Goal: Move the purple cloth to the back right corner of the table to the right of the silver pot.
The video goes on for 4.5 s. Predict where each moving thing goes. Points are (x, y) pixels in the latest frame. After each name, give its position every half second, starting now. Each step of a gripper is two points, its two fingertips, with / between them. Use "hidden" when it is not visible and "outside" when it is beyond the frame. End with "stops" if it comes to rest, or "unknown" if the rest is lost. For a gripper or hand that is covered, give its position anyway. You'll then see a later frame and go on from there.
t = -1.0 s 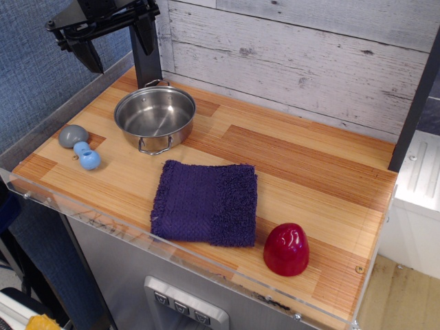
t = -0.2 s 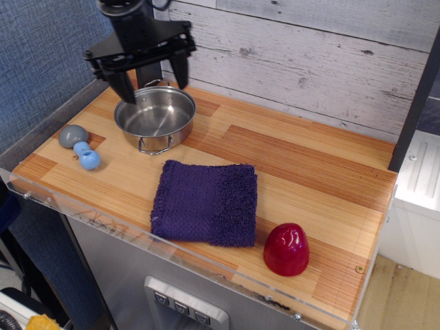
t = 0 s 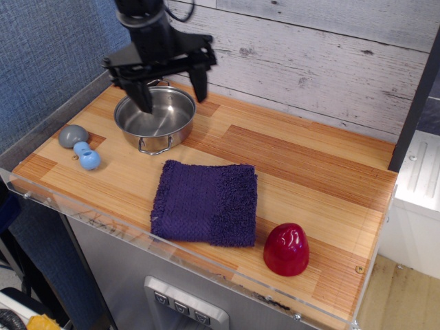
purple cloth: (206, 204) (206, 204) (206, 204) (211, 200) (237, 182) (275, 156) (298, 148) (310, 152) stops
black robot gripper: (149, 113)/(201, 102) (160, 153)/(212, 155) (156, 192)/(207, 201) (170, 201)/(219, 213) (197, 184)/(246, 194) (237, 160)/(286, 168) (260, 151)/(307, 158) (273, 148)/(326, 151) (285, 115)/(342, 113) (273, 79)/(331, 70)

